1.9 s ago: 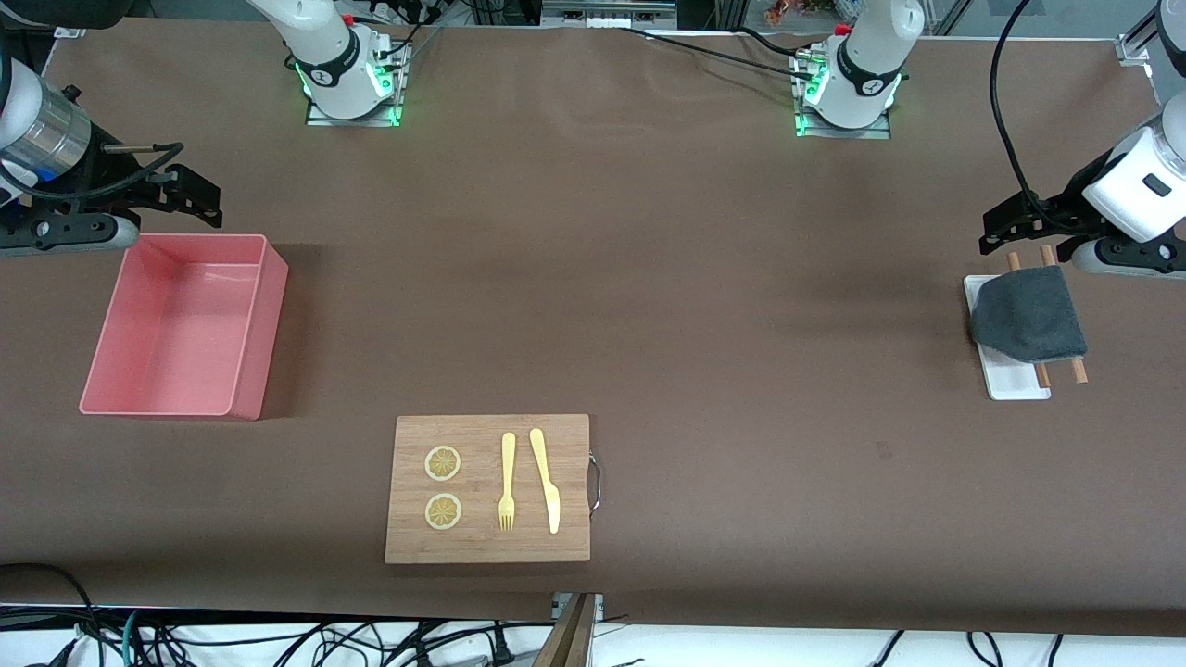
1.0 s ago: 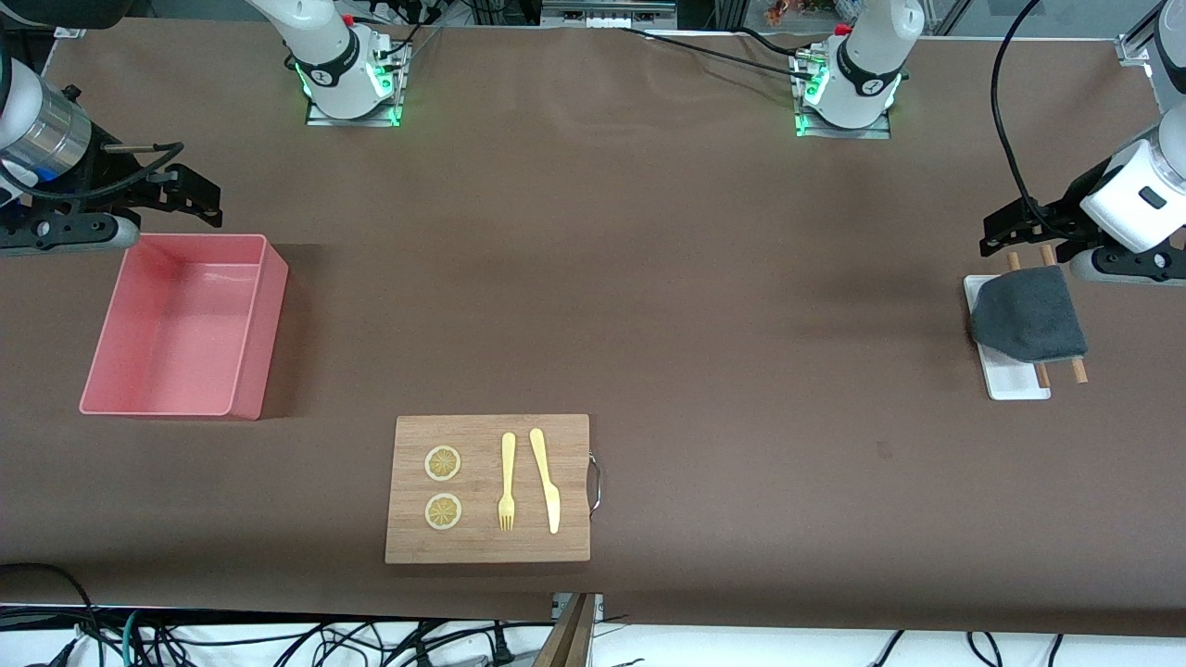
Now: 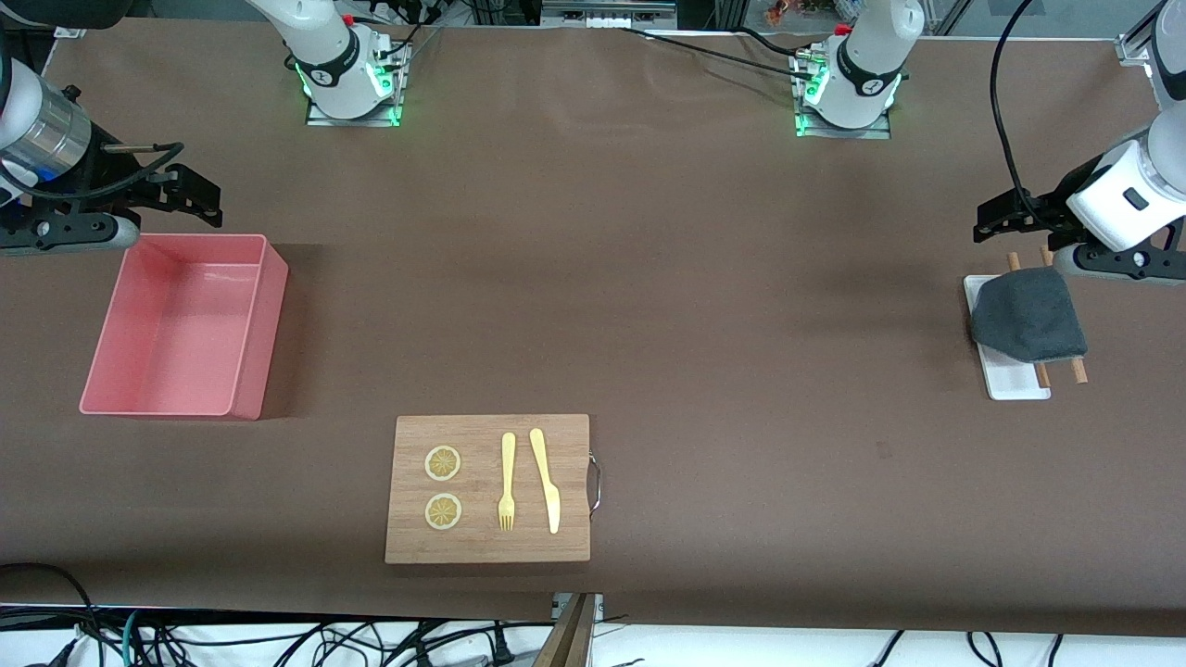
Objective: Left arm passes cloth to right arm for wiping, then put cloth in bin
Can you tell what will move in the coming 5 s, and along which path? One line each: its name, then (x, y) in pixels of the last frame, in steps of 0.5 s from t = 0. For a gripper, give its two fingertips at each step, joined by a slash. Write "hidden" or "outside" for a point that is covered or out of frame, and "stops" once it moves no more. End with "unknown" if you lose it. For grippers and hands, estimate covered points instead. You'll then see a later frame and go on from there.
grey and pink cloth: (1028, 313) (1028, 313) (1028, 313) (1028, 313) (1028, 313) (1028, 313) (1017, 318) (960, 337) (866, 333) (722, 322) (617, 319)
robot's left gripper: (978, 235)/(1047, 242) (998, 255)/(1061, 276) (1001, 307)/(1053, 342) (1021, 327)/(1065, 367) (1022, 328)/(1060, 366) (1035, 339)/(1048, 354) (1035, 342)/(1036, 343) (997, 308)/(998, 309) (883, 303)/(884, 304) (735, 293)/(736, 293) (630, 296)/(631, 296)
robot's right gripper: (142, 225)/(216, 220) (141, 224)/(216, 220) (141, 224)/(215, 220) (141, 224)/(215, 220) (141, 224)/(216, 220) (141, 224)/(216, 220) (141, 224)/(216, 220) (145, 222)/(219, 218) (208, 220)/(271, 201) (318, 252)/(344, 193) (440, 299)/(444, 234)

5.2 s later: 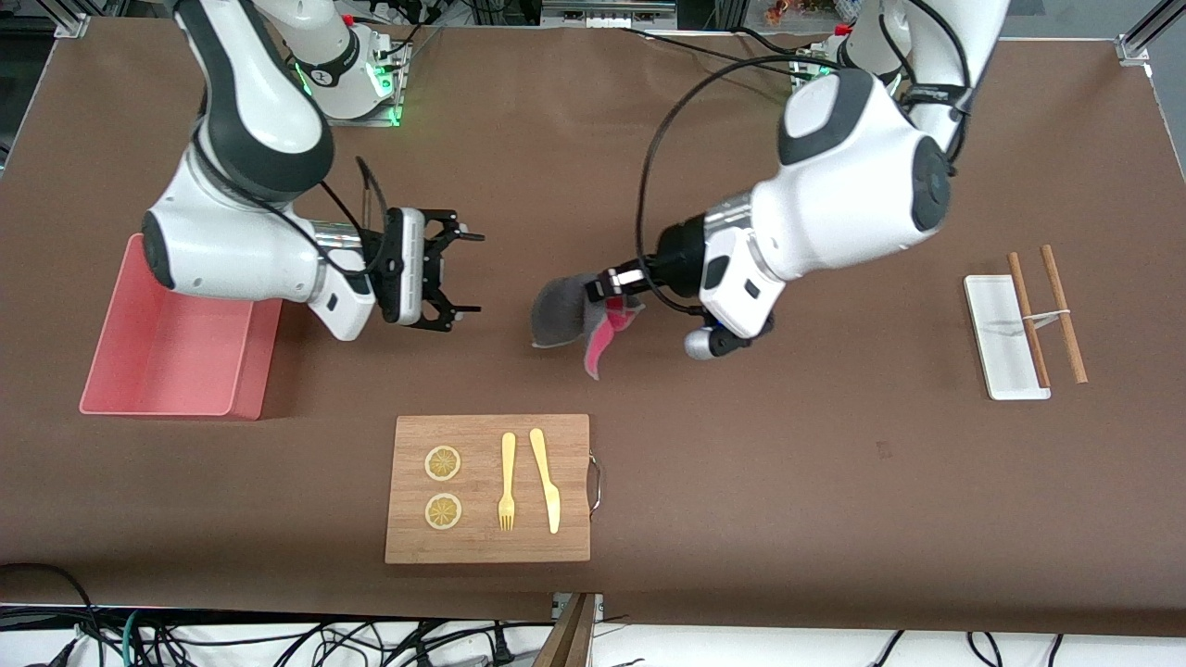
grey and pink cloth: (582, 319) (536, 302) (539, 302) (515, 301) (442, 318) (393, 307) (343, 297) (301, 291) (327, 332) (350, 346) (389, 341)
robot's left gripper: (591, 291)/(592, 290) (504, 268)/(505, 268) (510, 276)/(511, 275) (513, 288)/(528, 278) (599, 317)/(647, 287) (703, 318)/(762, 301) (796, 303)/(865, 304) (904, 302)/(979, 301) (924, 298)/(1003, 294) (922, 260)/(998, 257) (946, 244)/(1019, 253)
robot's right gripper: (474, 306)/(478, 242) (528, 309)/(533, 246) (534, 304)/(538, 261) (516, 291)/(516, 290) (429, 304)/(429, 303) (324, 296)/(325, 295) (276, 258)/(277, 258) (288, 260)/(290, 260) (316, 312)/(317, 312) (343, 329)/(345, 329) (403, 320)/(404, 320)

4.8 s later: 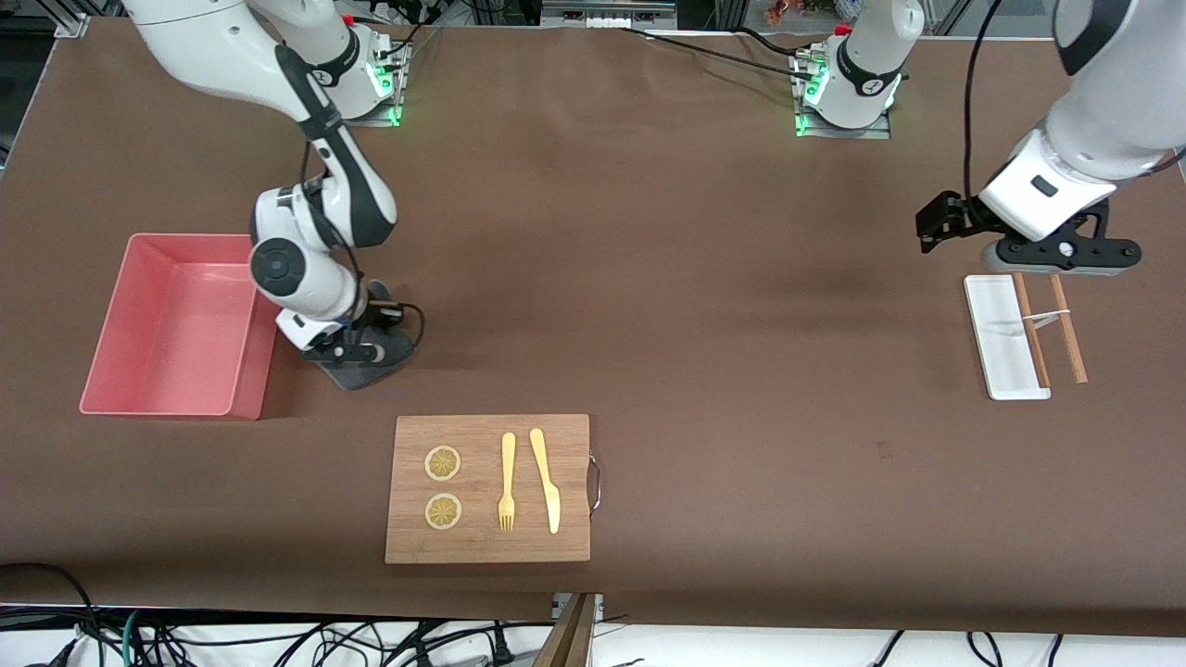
grey and pink cloth: (365, 345) (426, 335) (484, 326) (527, 317) (492, 329) (445, 344) (385, 356) (307, 340) (243, 320) (193, 314) (179, 313)
robot's left gripper: (925, 246)/(999, 248) (954, 244)/(1024, 254) (956, 237)/(1027, 247) (966, 233)/(1037, 245) (979, 233)/(1053, 250) (978, 241)/(1052, 258) (974, 244)/(1047, 262) (991, 247)/(1068, 265) (986, 257)/(1064, 275) stops
robot's right gripper: (379, 324)/(380, 324) (445, 313)/(446, 313) (507, 304)/(508, 304) (536, 299)/(537, 299) (489, 312)/(491, 312) (435, 326)/(436, 326) (354, 346)/(355, 346) (302, 334)/(303, 334) (201, 285)/(202, 285) (149, 289)/(151, 289) (143, 295)/(168, 291)

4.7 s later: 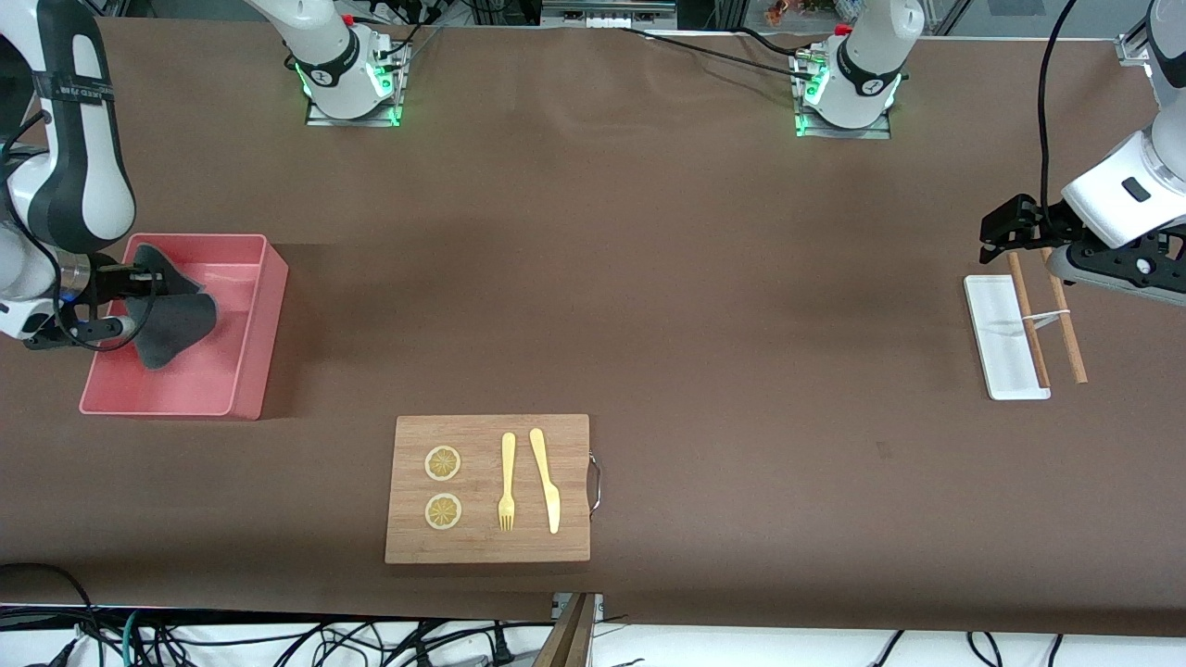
grey and pink cloth: (170, 311) (186, 315) (202, 319) stops
robot's right gripper: (160, 292)/(163, 291) (107, 299)/(153, 291) (131, 294)/(190, 280) (126, 216)/(195, 209) (148, 195)/(217, 190) (148, 198)/(217, 193) (146, 198)/(215, 193) (136, 201)/(206, 197) (125, 200)/(198, 195) (134, 206)/(207, 201) (139, 210)/(210, 205)

